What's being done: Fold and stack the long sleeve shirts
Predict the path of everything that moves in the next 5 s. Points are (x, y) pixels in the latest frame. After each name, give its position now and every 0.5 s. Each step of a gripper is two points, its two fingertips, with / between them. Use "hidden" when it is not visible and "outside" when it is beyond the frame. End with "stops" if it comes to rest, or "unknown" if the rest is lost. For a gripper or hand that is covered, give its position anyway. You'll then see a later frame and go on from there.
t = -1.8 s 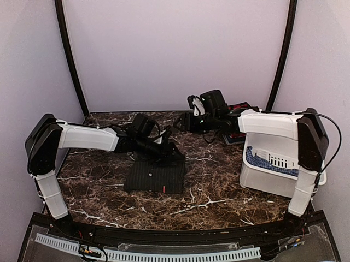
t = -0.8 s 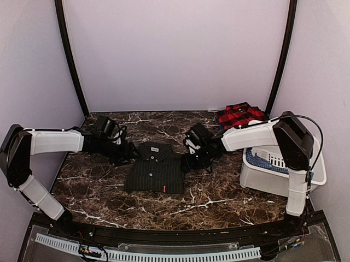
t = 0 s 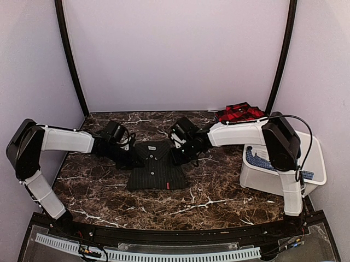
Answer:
dark pinstriped shirt: (156, 166) (151, 166) (165, 168) (165, 168) (165, 168) (165, 168) (165, 168) (163, 169) (136, 173) (124, 177) (120, 181)
robot's left gripper: (141, 167)/(144, 166) (128, 158)/(137, 155) (134, 161)/(143, 158) (141, 159)/(147, 156) (157, 158)/(162, 155) (168, 158)/(173, 156) (177, 161)/(183, 158) (171, 168)/(177, 166) (142, 171)/(147, 169) (127, 176)/(133, 175) (129, 183)/(135, 183)
robot's right gripper: (173, 163)/(173, 163) (170, 159)/(171, 159) (187, 160)/(188, 160) (186, 151)/(191, 150) (191, 167)/(196, 165) (195, 164)/(201, 162) (196, 179)/(201, 177) (193, 179)/(201, 176) (191, 146)/(202, 143) (202, 142)/(213, 139) (207, 141)/(218, 138)

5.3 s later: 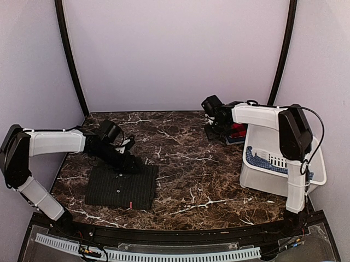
red and black plaid shirt: (242, 120) (242, 120) (242, 120) (242, 120) (240, 121) (206, 128) (176, 135) stops
navy blue plaid shirt: (242, 126) (242, 126) (242, 126) (242, 126) (239, 127) (206, 134) (176, 140) stops
grey shirt: (242, 129) (242, 129) (242, 129) (242, 129) (239, 131) (206, 137) (176, 144) stops
robot's left gripper: (131, 172)/(140, 171) (138, 150)/(146, 147) (141, 150)/(149, 146) (142, 151)/(150, 147) (141, 151)/(150, 147) (141, 152)/(149, 149) (138, 155)/(147, 151) (142, 151)/(151, 146) (147, 152)/(154, 148) (147, 144)/(154, 141) (143, 141)/(150, 138)
robot's right gripper: (210, 136)/(220, 133) (219, 140)/(227, 136) (226, 141)/(231, 138) (230, 139)/(230, 139) (224, 140)/(224, 140) (181, 145)/(181, 145) (145, 148)/(148, 148) (157, 128)/(161, 128) (193, 140)/(197, 140) (193, 151)/(197, 150) (189, 148)/(198, 147)

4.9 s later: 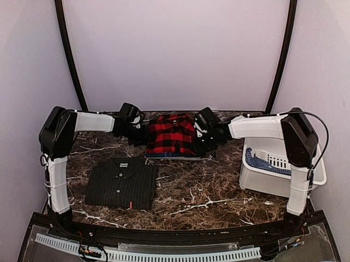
dark pinstriped shirt: (122, 184) (122, 184) (122, 184) (122, 184) (129, 184) (139, 183) (139, 183) (139, 183) (141, 184) stops
robot's left gripper: (146, 143)/(153, 140) (124, 141)/(133, 136) (105, 150)/(115, 145) (100, 157)/(110, 152) (104, 162)/(113, 156) (106, 174)/(117, 169) (100, 186)/(112, 179) (107, 184)/(117, 178) (114, 191)/(123, 185) (111, 194)/(122, 187) (120, 191)/(122, 190)
robot's right gripper: (192, 150)/(198, 149) (170, 157)/(183, 155) (155, 173)/(169, 169) (146, 182)/(156, 178) (160, 181)/(161, 181) (174, 180)/(181, 177) (171, 180)/(180, 177) (171, 176)/(182, 173) (168, 178)/(179, 174) (167, 180)/(178, 176) (166, 179)/(167, 178)

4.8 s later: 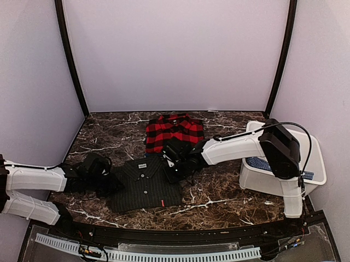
dark pinstriped shirt: (145, 185) (142, 183) (138, 173) (152, 146) (166, 127) (177, 119) (176, 126) stops
robot's left gripper: (119, 190)/(124, 188) (118, 186)/(119, 185) (117, 170)/(118, 170) (129, 143)/(131, 142) (151, 119)/(152, 119) (158, 116)/(159, 115) (154, 125)/(156, 123) (146, 129)/(152, 126) (144, 117)/(153, 114) (167, 113)/(176, 111) (194, 124)/(204, 123)
robot's right gripper: (167, 180)/(171, 179) (163, 176)/(163, 175) (152, 162)/(153, 162) (163, 137)/(163, 137) (186, 110)/(187, 110) (193, 109)/(193, 109) (196, 117)/(200, 117) (200, 127)/(208, 127) (201, 123)/(209, 122) (202, 144)/(210, 143) (211, 111)/(227, 111)

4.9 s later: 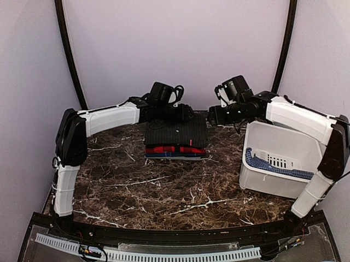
dark pinstriped shirt: (176, 128) (176, 128) (176, 128) (172, 128) (154, 125) (130, 122) (116, 122) (109, 122) stops
red and black plaid shirt: (174, 134) (174, 134) (174, 134) (171, 135) (154, 131) (130, 129) (116, 129) (108, 129) stops
navy blue plaid shirt: (174, 140) (174, 140) (174, 140) (171, 140) (154, 137) (130, 134) (116, 133) (108, 133) stops
grey shirt: (174, 144) (174, 144) (174, 144) (171, 144) (154, 140) (130, 137) (116, 136) (108, 136) stops
robot's left gripper: (186, 119)/(196, 117) (214, 126)/(225, 126) (216, 136)/(227, 135) (205, 138)/(217, 136) (184, 136)/(196, 133) (157, 131)/(168, 127) (139, 131)/(148, 127) (137, 131)/(147, 127) (142, 123)/(152, 119) (148, 115)/(159, 111) (136, 116)/(151, 113)
robot's right gripper: (208, 119)/(222, 118) (213, 106)/(232, 106) (217, 106)/(236, 106) (215, 108)/(235, 109) (213, 111)/(232, 111) (212, 113)/(231, 113) (210, 115)/(230, 115) (210, 116)/(230, 116) (209, 114)/(229, 114) (204, 116)/(224, 116) (196, 112)/(215, 112)

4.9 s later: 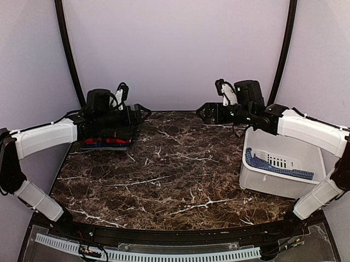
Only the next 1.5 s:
robot's left gripper: (136, 116)/(151, 113) (123, 117)/(139, 114) stops

